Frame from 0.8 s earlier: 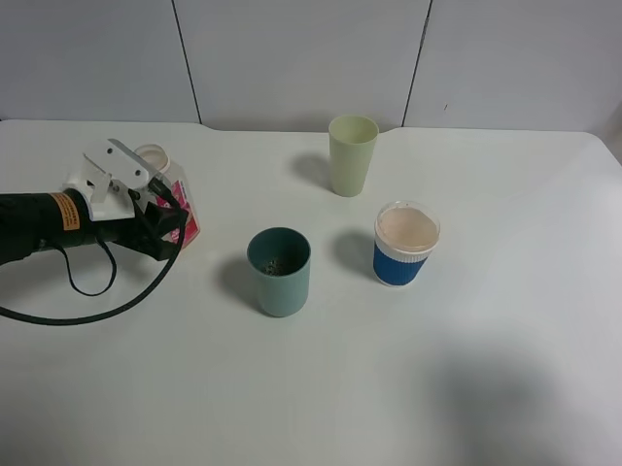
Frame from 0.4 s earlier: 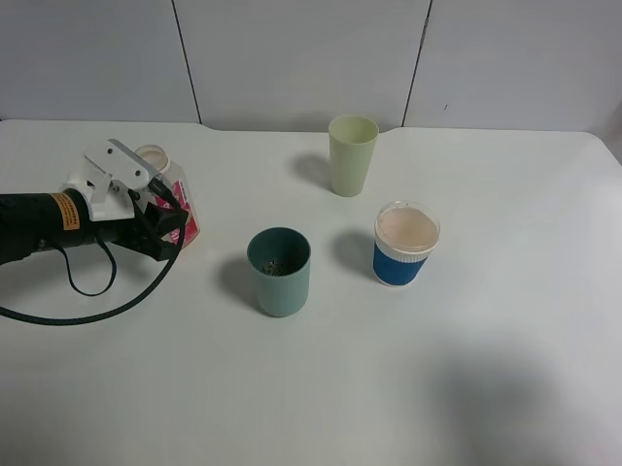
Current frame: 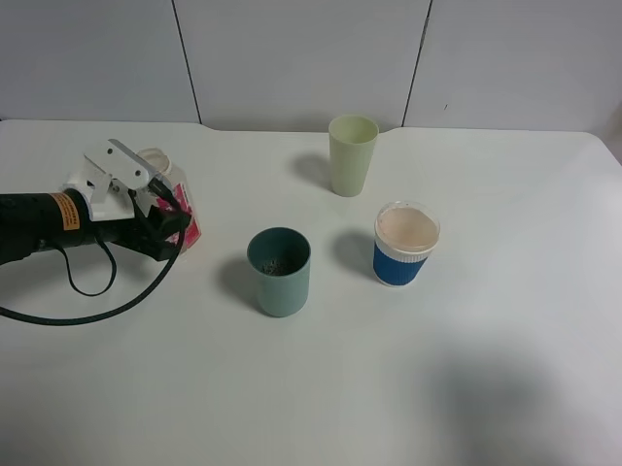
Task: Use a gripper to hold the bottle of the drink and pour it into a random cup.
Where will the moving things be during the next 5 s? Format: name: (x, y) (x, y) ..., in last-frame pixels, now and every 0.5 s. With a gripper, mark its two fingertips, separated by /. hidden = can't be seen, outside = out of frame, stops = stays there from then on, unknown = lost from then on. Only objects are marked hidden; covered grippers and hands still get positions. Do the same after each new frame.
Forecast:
black robot gripper: (190, 220)/(178, 192) (194, 216)/(179, 185) (183, 183)/(165, 161) (134, 114)/(118, 108) (72, 68)/(63, 58) outside outside outside outside outside outside

